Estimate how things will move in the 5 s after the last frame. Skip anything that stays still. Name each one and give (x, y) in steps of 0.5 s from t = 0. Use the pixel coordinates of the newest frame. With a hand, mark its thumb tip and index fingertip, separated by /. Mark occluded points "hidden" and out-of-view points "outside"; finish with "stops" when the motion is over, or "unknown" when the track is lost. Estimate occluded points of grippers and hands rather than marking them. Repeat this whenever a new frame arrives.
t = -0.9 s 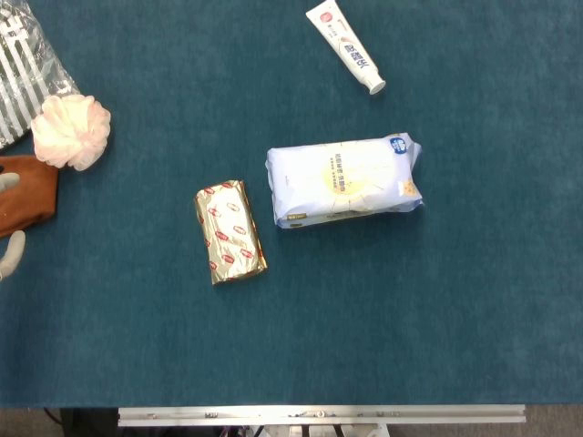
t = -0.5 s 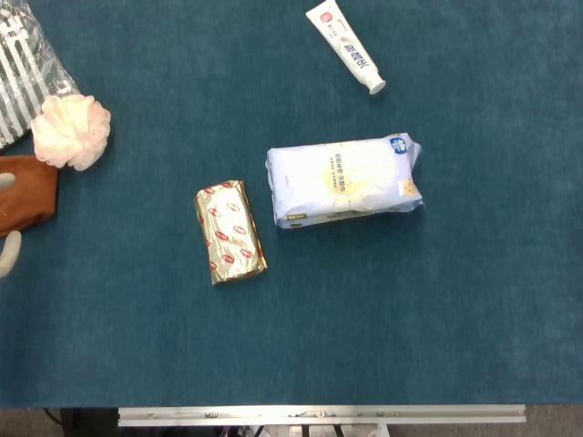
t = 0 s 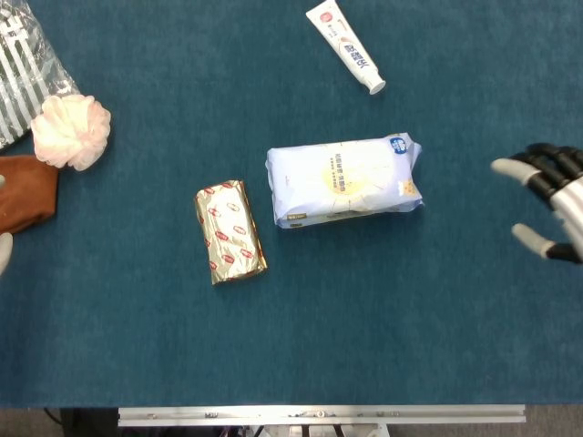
right robot hand: (516, 228)/(494, 166) (486, 218)/(461, 157) (453, 216)/(428, 162) (427, 211)/(403, 162) (419, 214)/(405, 181) (409, 212)/(406, 197) (394, 203)/(395, 198) (390, 201)/(390, 197) stops

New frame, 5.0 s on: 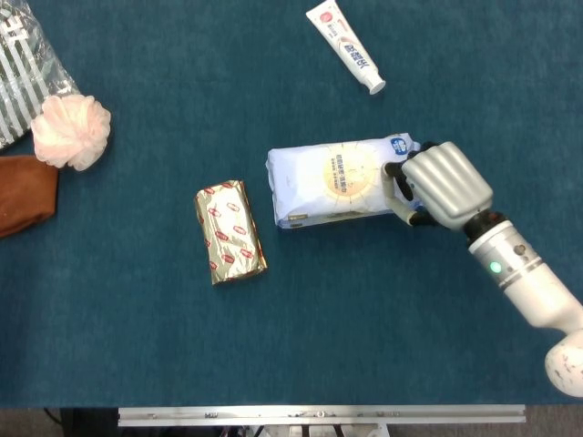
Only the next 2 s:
left robot hand: outside outside outside (1, 236)/(0, 179) (18, 231)/(16, 177)
right robot hand: (388, 199)/(389, 196) (391, 201)/(392, 197) (407, 198)/(408, 193) (561, 168)/(555, 117) outside

